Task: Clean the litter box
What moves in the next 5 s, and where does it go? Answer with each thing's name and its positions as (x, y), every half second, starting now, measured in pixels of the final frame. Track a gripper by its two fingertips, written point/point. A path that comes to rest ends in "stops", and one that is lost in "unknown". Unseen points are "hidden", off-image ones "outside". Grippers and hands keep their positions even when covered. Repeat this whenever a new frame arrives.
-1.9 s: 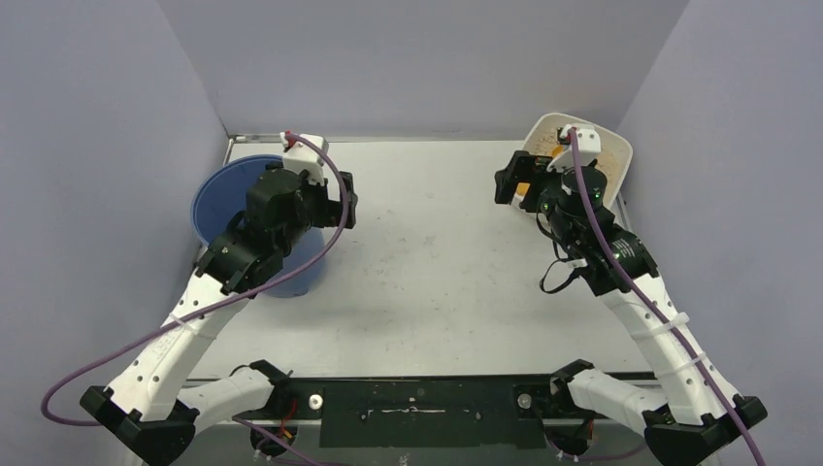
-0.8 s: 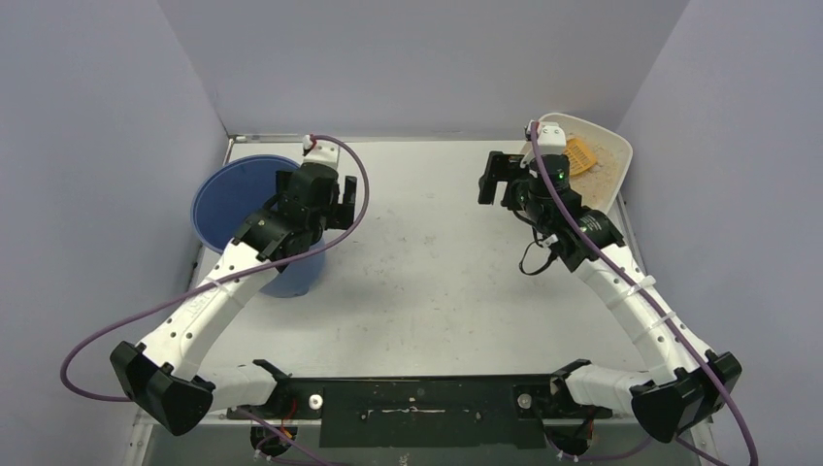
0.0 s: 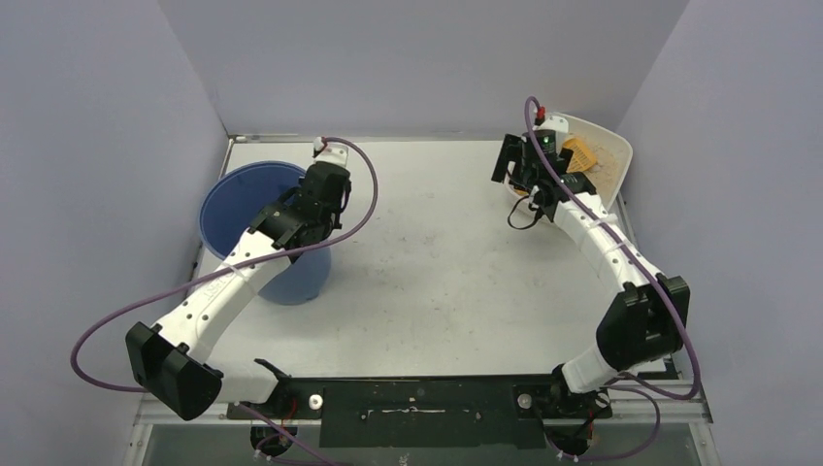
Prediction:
blue bucket: (265, 229) (296, 209) (326, 197) (338, 193) (343, 194) stops
white litter tray: (570, 171) (570, 171) (570, 171) (570, 171) (570, 171) (567, 173) (558, 179) (525, 197) (505, 225) (496, 243) (496, 251)
yellow slotted litter scoop: (561, 165) (561, 165) (561, 165) (561, 165) (561, 165) (558, 167) (546, 174) (510, 189) (490, 219) (479, 241) (480, 251)
robot's left gripper: (321, 210)/(325, 210) (344, 188)/(348, 189) (379, 179)/(382, 180) (398, 183)/(401, 184) (377, 173)/(409, 186) (343, 178)/(384, 190) (327, 186)/(370, 197) (316, 198)/(359, 207) (302, 196)/(347, 201) stops
robot's right gripper: (501, 171)/(539, 180) (507, 170)/(541, 181) (517, 158)/(547, 172) (506, 152)/(534, 166) (498, 160)/(523, 172) (508, 167)/(513, 169) (500, 186)/(504, 187) (464, 211)/(468, 211) (443, 251)/(447, 250) (450, 284)/(454, 282) (441, 275)/(476, 265)

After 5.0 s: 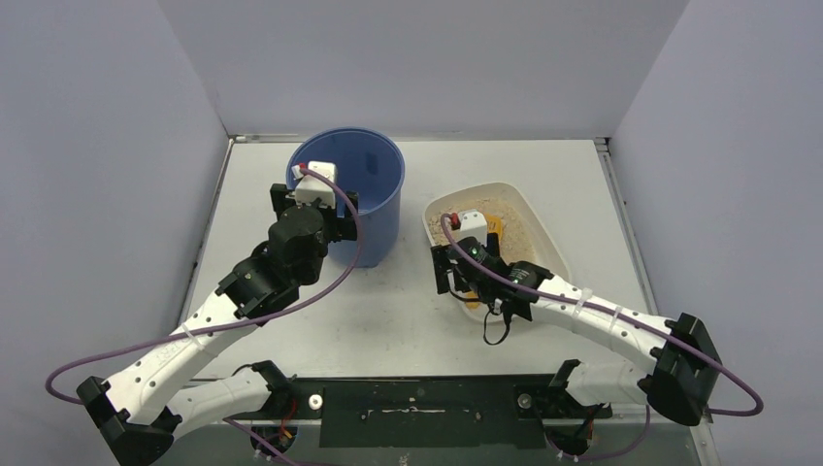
yellow slotted litter scoop: (480, 251) (480, 251) (480, 251) (480, 251) (491, 238) (481, 234) (439, 246) (405, 275) (399, 288) (404, 284) (406, 283)
robot's left gripper: (303, 198)/(348, 203) (305, 197)/(350, 203) (307, 198)/(351, 204) (307, 198)/(351, 204) (308, 198)/(352, 204) (314, 199)/(358, 207) (322, 191)/(367, 202) (341, 214)/(382, 231) (351, 249)/(386, 265) (367, 268)/(382, 276) (380, 273)/(382, 274)
robot's right gripper: (441, 274)/(477, 265) (467, 264)/(507, 264) (465, 272)/(492, 273) (468, 273)/(480, 274) (476, 262)/(484, 263) (487, 249)/(496, 249) (459, 255)/(467, 251) (431, 291)/(434, 282) (425, 293)/(428, 284) (430, 291)/(433, 281) (434, 292)/(437, 282)

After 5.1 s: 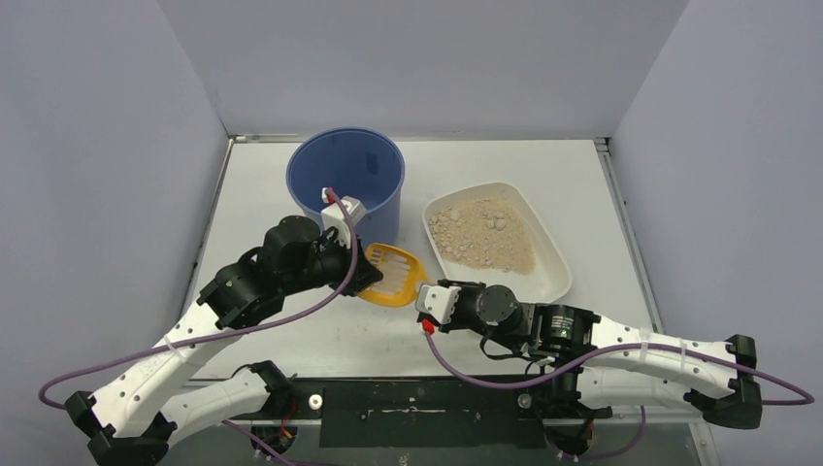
yellow slotted litter scoop: (406, 283) (408, 269) (405, 248) (415, 242) (419, 239) (419, 239) (420, 239) (423, 234) (431, 220) (460, 207) (497, 219)
robot's left gripper: (380, 273)/(382, 274) (377, 262)/(378, 262) (373, 241)/(374, 242) (385, 232)/(386, 233) (391, 231)/(391, 232) (391, 232)/(392, 233) (391, 231)/(392, 232) (391, 231)/(392, 231) (381, 218)/(399, 229) (363, 209)/(391, 218) (369, 201)/(403, 213)
robot's right gripper: (434, 293)/(437, 282) (436, 293)/(460, 252) (453, 234)/(486, 208) (463, 243)/(476, 221) (469, 268)/(468, 240) (468, 266)/(470, 244) (468, 260)/(469, 248) (466, 253)/(467, 248) (471, 239)/(474, 234) (490, 217)/(496, 215) (515, 229)/(522, 230)

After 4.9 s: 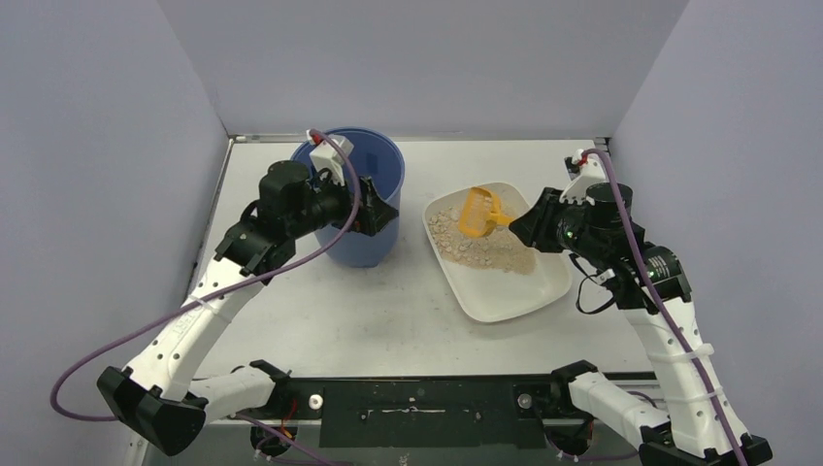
yellow slotted litter scoop: (495, 215) (508, 251) (518, 263) (507, 261) (492, 255) (485, 250) (487, 249) (489, 246) (492, 235) (493, 218) (497, 204)
robot's left gripper: (365, 201)/(398, 212) (354, 200)/(394, 213) (328, 205)/(371, 217) stops
robot's right gripper: (513, 225)/(520, 226) (516, 250)/(524, 252) (526, 263)/(533, 266) (522, 263)/(527, 268) (508, 264)/(512, 269) (503, 262)/(506, 268) (506, 263)/(508, 267) (509, 261)/(511, 265) (512, 253)/(513, 257) (516, 240)/(517, 243) (522, 228)/(521, 231)

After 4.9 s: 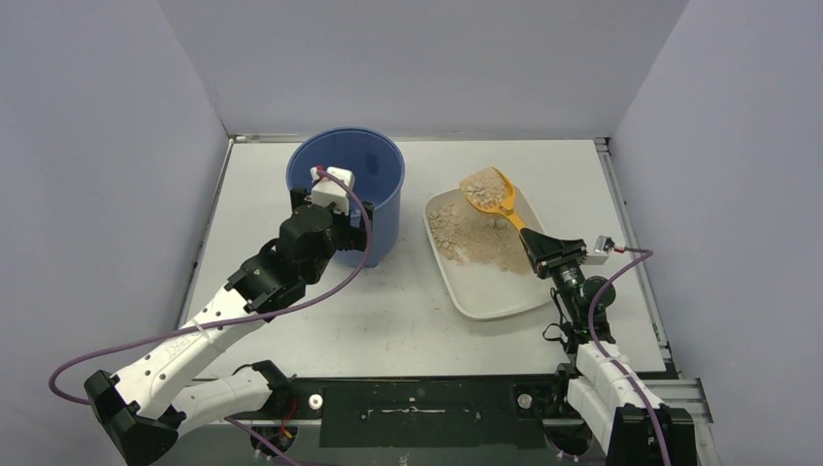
yellow slotted litter scoop: (498, 205) (495, 197) (498, 194) (493, 197) (492, 197) (481, 171) (432, 157) (400, 150) (387, 156) (384, 163) (385, 148)
robot's left gripper: (325, 207)/(369, 218) (326, 207)/(369, 218) (326, 207)/(370, 218) (327, 207)/(370, 218) (328, 207)/(371, 218) (322, 205)/(366, 216) (302, 203)/(348, 209) (284, 201)/(330, 201) stops
robot's right gripper: (523, 229)/(522, 233) (524, 223)/(523, 226) (525, 221)/(524, 225) (523, 223)/(523, 226) (519, 224)/(519, 227) (516, 198)/(515, 201) (471, 175)/(471, 178) (429, 166)/(433, 166) (409, 173)/(415, 167) (402, 179)/(407, 171) (408, 176)/(414, 168)

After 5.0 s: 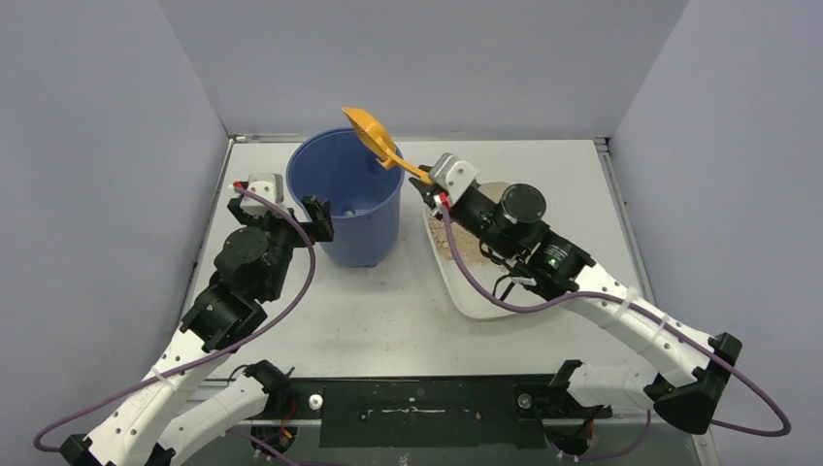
yellow slotted litter scoop: (385, 147) (453, 148) (492, 191) (525, 231) (530, 258) (537, 272) (537, 273) (527, 265) (519, 253) (511, 242) (508, 236)
robot's left gripper: (280, 200)/(326, 199) (284, 200)/(330, 200) (285, 201)/(331, 200) (285, 201)/(331, 200) (286, 201)/(332, 200) (284, 201)/(330, 201) (287, 202)/(333, 202) (288, 202)/(334, 203) (289, 202)/(335, 203) (288, 202)/(334, 203) (299, 202)/(345, 206)
robot's right gripper: (413, 174)/(419, 166) (473, 173)/(482, 168) (495, 208)/(504, 207) (530, 232)/(538, 235) (539, 256)/(545, 261) (546, 267)/(553, 272) (545, 268)/(551, 274) (539, 264)/(543, 271) (528, 262)/(532, 268) (523, 250)/(526, 256) (519, 246)/(522, 252)

